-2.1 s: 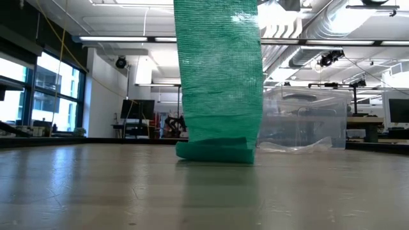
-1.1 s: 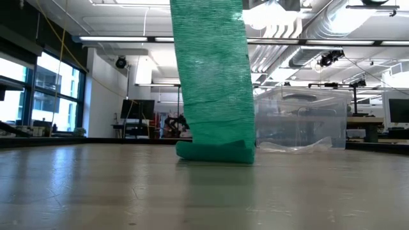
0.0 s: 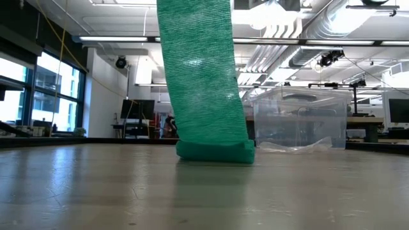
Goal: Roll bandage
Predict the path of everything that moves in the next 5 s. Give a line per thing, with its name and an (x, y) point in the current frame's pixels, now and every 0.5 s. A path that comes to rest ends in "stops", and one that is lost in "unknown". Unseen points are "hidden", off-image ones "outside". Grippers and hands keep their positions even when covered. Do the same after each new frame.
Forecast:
green bandage: (204, 81) (204, 81) (204, 81) (204, 81) (204, 81) (205, 81) (206, 80) (204, 81) (209, 81) (214, 81) (210, 80)

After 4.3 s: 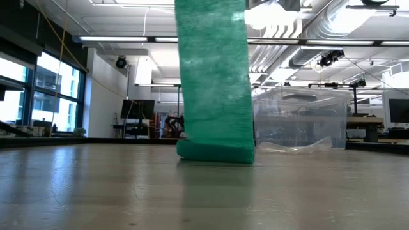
green bandage: (215, 82) (212, 80) (213, 79) (216, 79) (208, 80) (207, 96) (216, 88) (223, 83) (224, 82) (225, 82) (229, 82)

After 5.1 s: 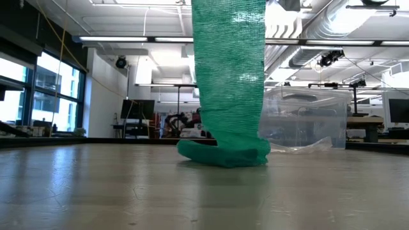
green bandage: (229, 82) (221, 84) (221, 83) (218, 80) (207, 75) (237, 69) (234, 77) (232, 83) stops

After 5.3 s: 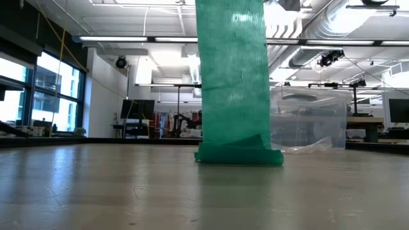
green bandage: (235, 84) (246, 85) (264, 85) (241, 85) (242, 85) (235, 85) (235, 85) (248, 85) (251, 85) (251, 84) (229, 78)

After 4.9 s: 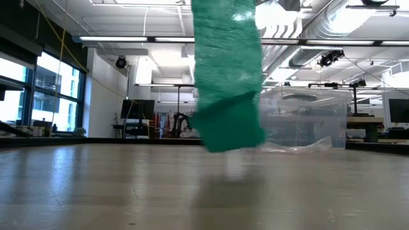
green bandage: (228, 75) (232, 86) (229, 85) (214, 83) (224, 83) (223, 83) (219, 85) (224, 73) (247, 81) (238, 81) (225, 78)

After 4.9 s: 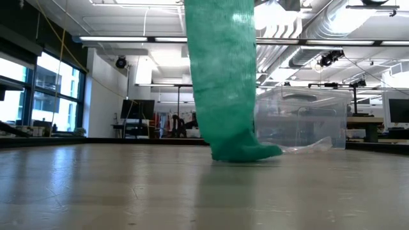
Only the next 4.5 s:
green bandage: (224, 79) (227, 76) (227, 79) (216, 84) (208, 84) (200, 84) (197, 84) (201, 84) (199, 83) (196, 83)

